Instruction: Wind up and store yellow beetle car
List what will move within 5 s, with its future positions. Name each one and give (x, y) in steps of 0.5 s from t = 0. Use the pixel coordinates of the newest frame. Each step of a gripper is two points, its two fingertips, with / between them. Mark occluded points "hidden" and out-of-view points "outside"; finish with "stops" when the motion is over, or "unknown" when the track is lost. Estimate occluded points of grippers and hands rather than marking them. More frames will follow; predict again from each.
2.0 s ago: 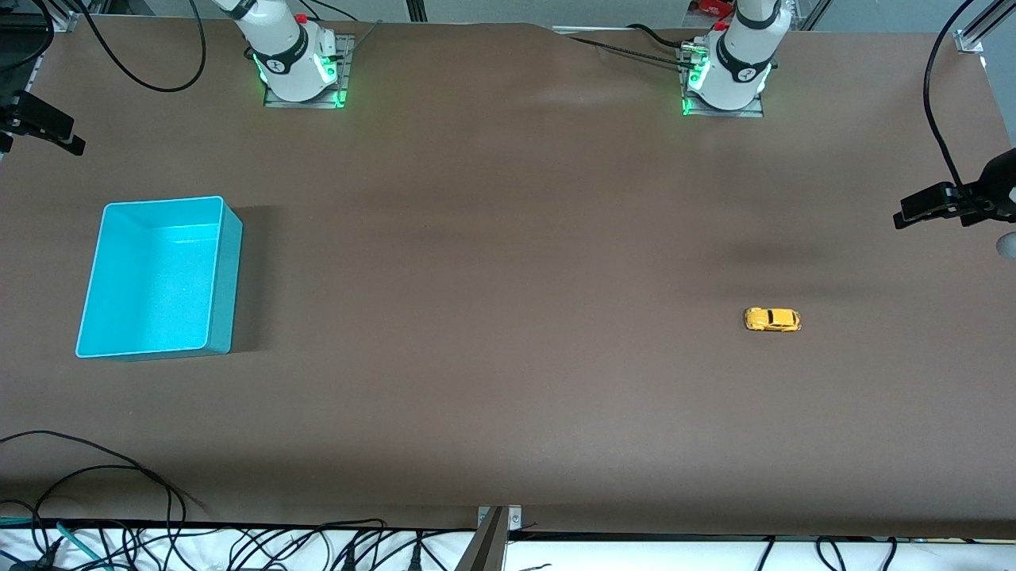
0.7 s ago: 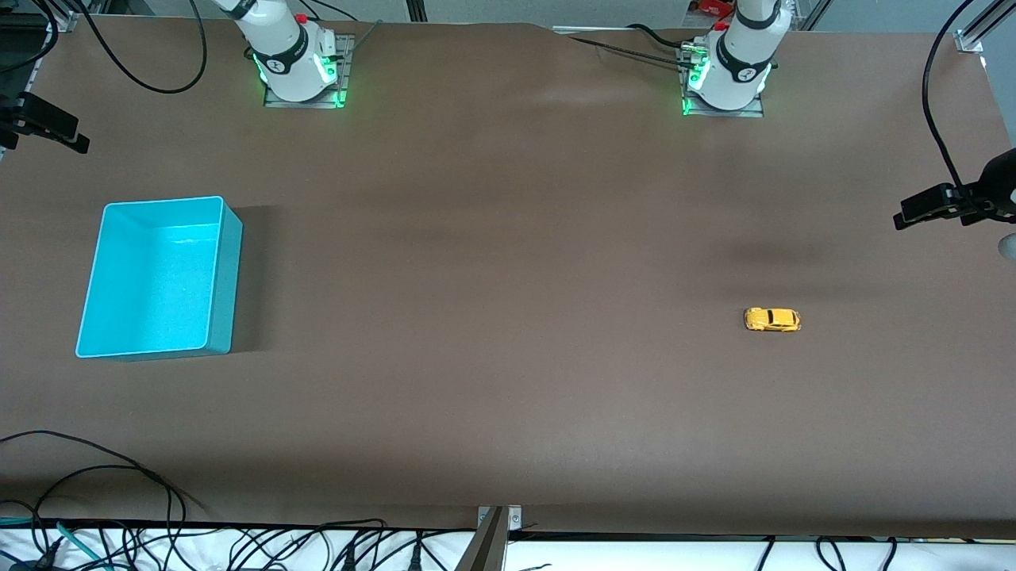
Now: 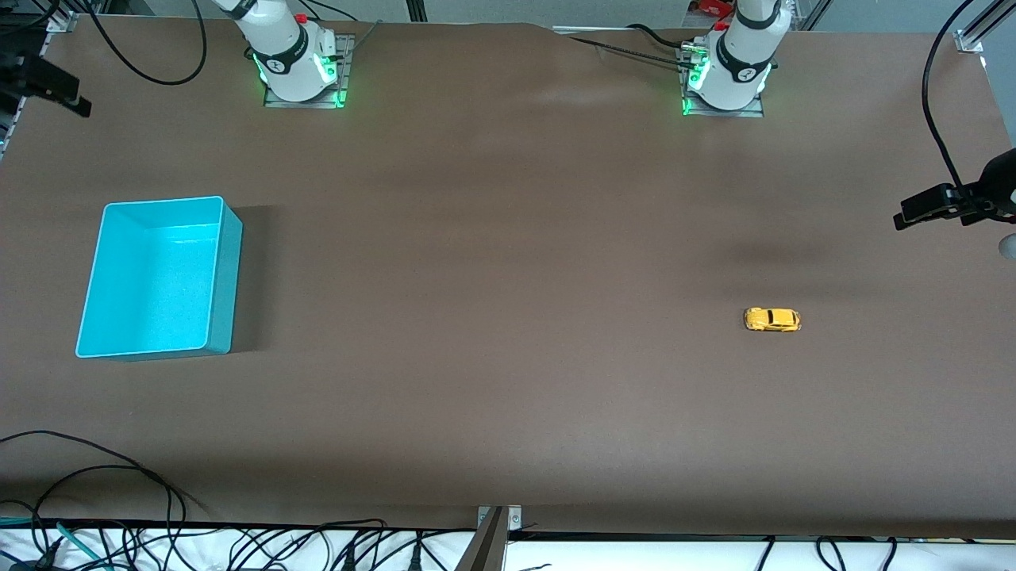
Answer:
robot's left gripper: (898, 223)/(959, 219) (898, 223)/(959, 219) (898, 225)/(958, 217) (887, 282)/(929, 251) (862, 340)/(877, 295) (815, 356)/(815, 313) (796, 355)/(793, 314) (786, 353)/(782, 312) (777, 347)/(774, 307) (774, 343)/(771, 306) (771, 333)/(769, 314)
robot's right gripper: (19, 109)/(86, 111) (49, 135)/(113, 136) (42, 131)/(108, 132) (34, 132)/(101, 134) (42, 123)/(109, 124) (58, 131)/(123, 130) (65, 140)/(129, 139) (69, 149)/(133, 148) (71, 170)/(135, 169) (74, 188)/(136, 188) (76, 188)/(138, 187)

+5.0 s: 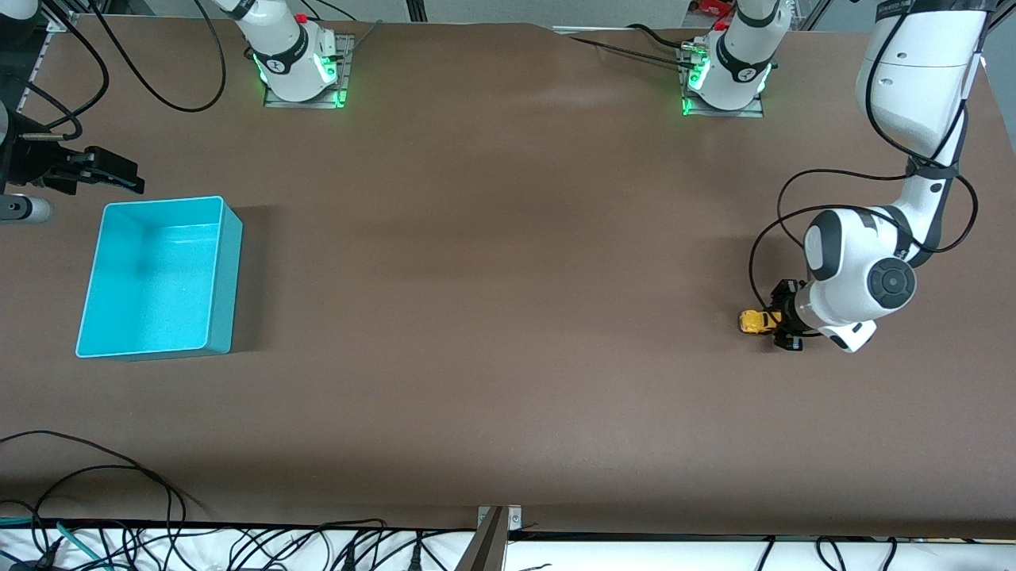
yellow beetle toy car: (767, 322) (738, 317) (729, 315) (758, 316) (779, 317) (796, 319) (805, 319) (808, 319) (686, 310) (550, 299) (417, 288)
robot's left gripper: (769, 333)/(767, 313) (725, 328)/(723, 308) (725, 325)/(723, 305) (759, 327)/(758, 307) (778, 328)/(778, 308) (797, 330)/(796, 310) (805, 330)/(804, 310) (809, 331)/(809, 311) (808, 341)/(807, 305) (818, 349)/(816, 311) (847, 347)/(843, 306)

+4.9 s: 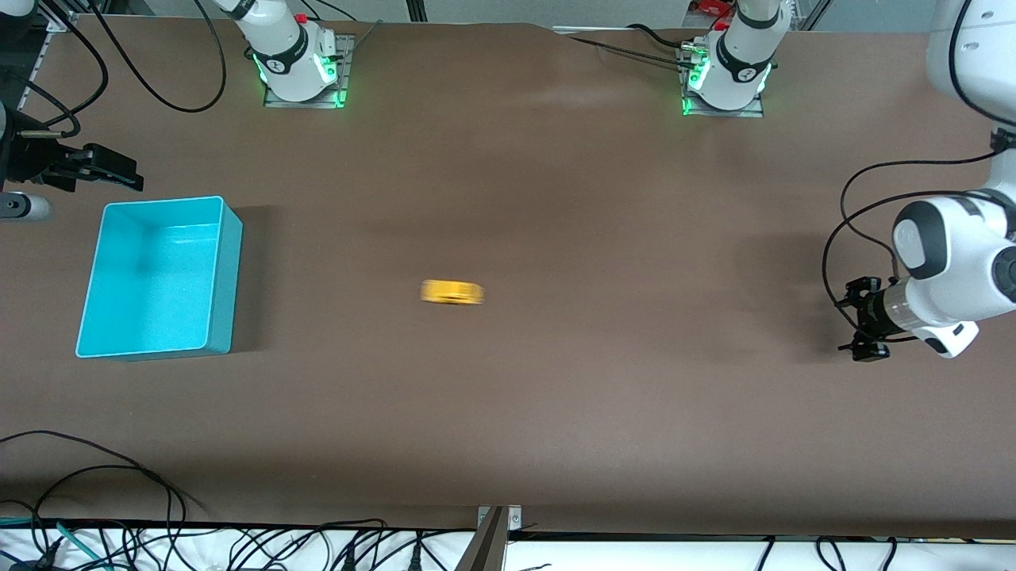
yellow beetle toy car: (452, 292) (325, 277) (285, 273) (283, 273) (283, 273) (283, 273) (283, 273) (283, 273) (280, 270) (265, 260) (238, 251)
robot's left gripper: (841, 348)/(837, 308) (856, 345)/(854, 304) (878, 346)/(890, 304) (899, 328)/(936, 295) (905, 303)/(957, 286) (913, 294)/(970, 284) (937, 271)/(999, 261) (934, 252)/(997, 243) (925, 263)/(985, 253) stops
robot's right gripper: (77, 185)/(138, 184) (60, 180)/(124, 179) (71, 181)/(134, 179) (125, 199)/(180, 199) (179, 218)/(224, 243) (237, 242)/(252, 284) (274, 245)/(276, 285) (280, 246)/(280, 283) (284, 252)/(285, 280) (281, 260)/(283, 279) (233, 236)/(244, 255)

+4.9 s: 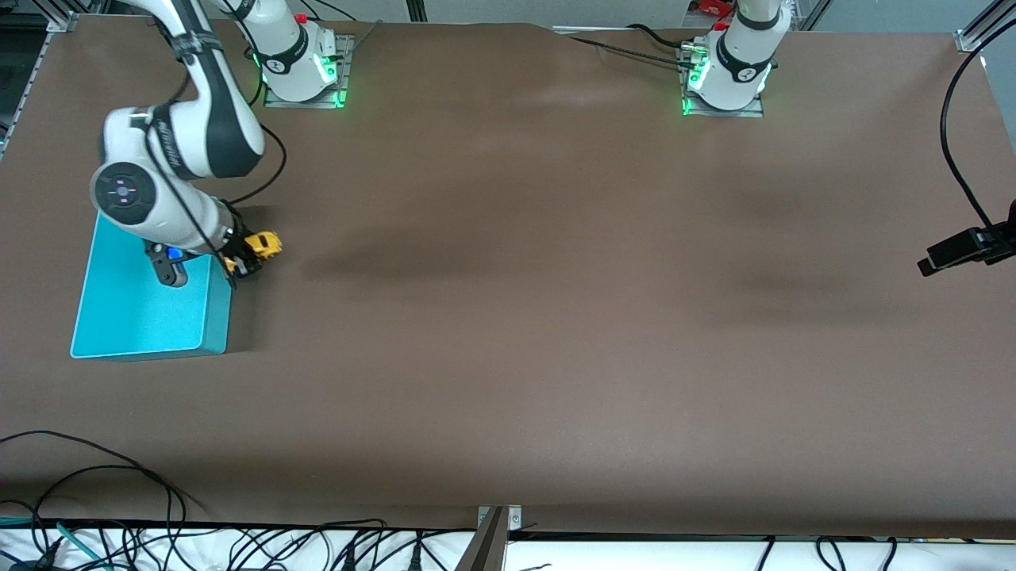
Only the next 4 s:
yellow beetle toy car: (254, 252) (196, 247) (160, 245) (168, 254) stops
robot's right gripper: (249, 239)/(258, 259) (177, 232)/(194, 247) (147, 240)/(168, 248) (160, 249)/(180, 254) (161, 246)/(182, 251) (126, 235)/(170, 245) (28, 204)/(84, 218) (36, 211)/(98, 216) (72, 213)/(136, 215)

